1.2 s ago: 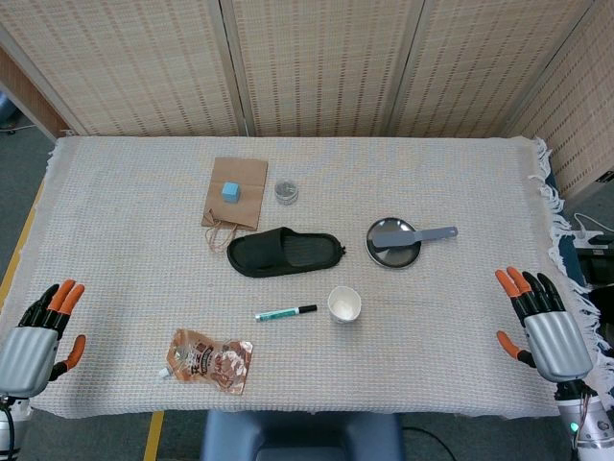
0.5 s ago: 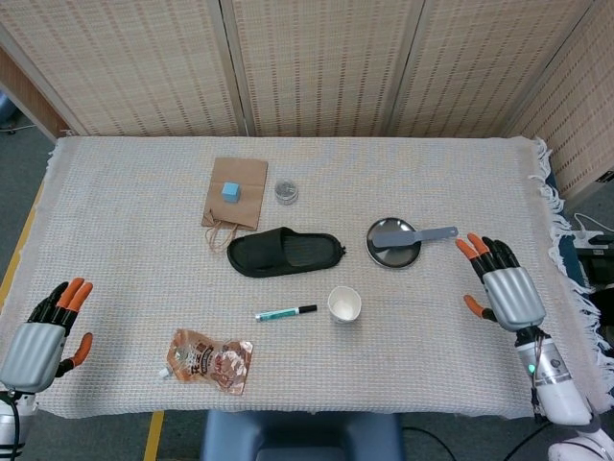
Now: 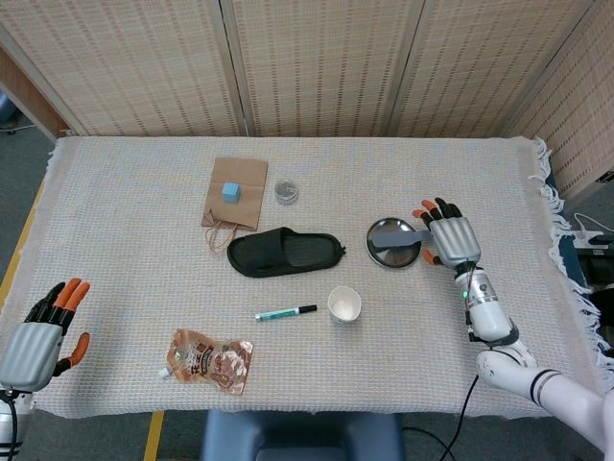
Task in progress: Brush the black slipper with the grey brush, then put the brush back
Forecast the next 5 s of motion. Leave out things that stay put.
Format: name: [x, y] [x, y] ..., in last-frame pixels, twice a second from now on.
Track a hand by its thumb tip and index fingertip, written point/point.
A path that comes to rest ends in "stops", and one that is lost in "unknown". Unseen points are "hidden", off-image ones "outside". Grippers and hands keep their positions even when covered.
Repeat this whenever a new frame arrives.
grey brush: [413, 236] [413, 236] [413, 236] [413, 236] [413, 237] [414, 241] [416, 246] [419, 236] [412, 233] [396, 237] [378, 242]
left robot hand: [85, 334]/[87, 284] [85, 334]/[87, 284] [87, 334]/[89, 284] [87, 335]/[89, 285] [87, 335]/[89, 285] [87, 334]/[89, 285] [87, 335]/[89, 285] [126, 319]/[140, 274] [190, 305]/[212, 266] [226, 294]/[250, 260] [236, 288]/[258, 256]
right robot hand: [424, 252]/[413, 213] [405, 249]/[399, 218] [401, 249]/[397, 226] [399, 249]/[396, 228] [397, 250]/[395, 229] [395, 250]/[395, 230] [395, 250]/[396, 229] [398, 243]/[397, 221] [391, 240]/[389, 218] [375, 245]/[372, 224] [359, 252]/[353, 232]

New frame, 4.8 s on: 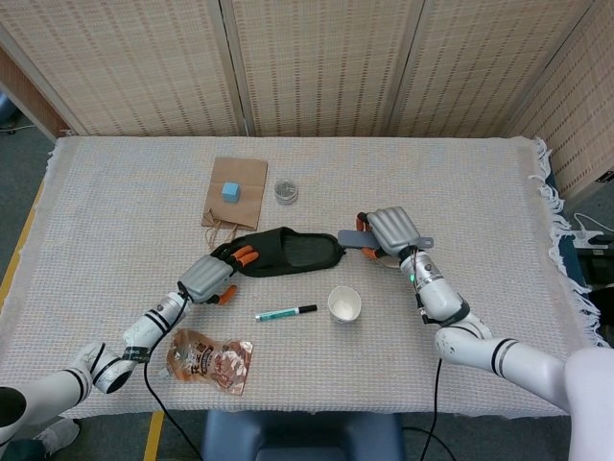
grey brush: [384, 241] [366, 244] [351, 247] [339, 250] [354, 245] [339, 251] [351, 250] [343, 248] [393, 230] [436, 237] [425, 245]
left robot hand: [234, 287]/[256, 255] [239, 290]/[262, 258] [242, 292]/[265, 261] [246, 294]/[269, 263] [245, 294]/[269, 263] [245, 294]/[269, 263] [246, 294]/[270, 263] [245, 296]/[270, 264] [236, 296]/[262, 263] [174, 307]/[195, 268] [162, 307]/[182, 269]
right robot hand: [364, 250]/[360, 230] [348, 256]/[340, 236] [334, 260]/[325, 240] [321, 263]/[313, 243] [337, 258]/[328, 238] [321, 264]/[313, 244] [333, 263]/[324, 242] [325, 261]/[315, 241] [370, 244]/[361, 224] [410, 247]/[403, 228] [403, 255]/[396, 234]

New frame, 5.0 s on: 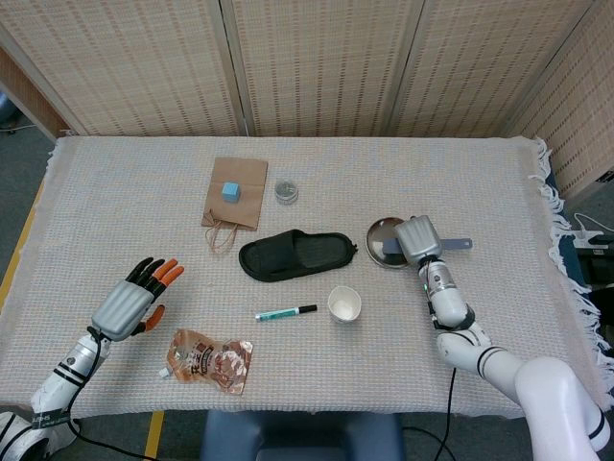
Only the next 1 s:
grey brush: [426, 246] [415, 236] [415, 236]
left robot hand: [162, 307]/[182, 269] [163, 308]/[183, 269] [108, 326]/[115, 279]
right robot hand: [403, 255]/[397, 236] [400, 250]/[387, 208] [427, 276]/[411, 222]

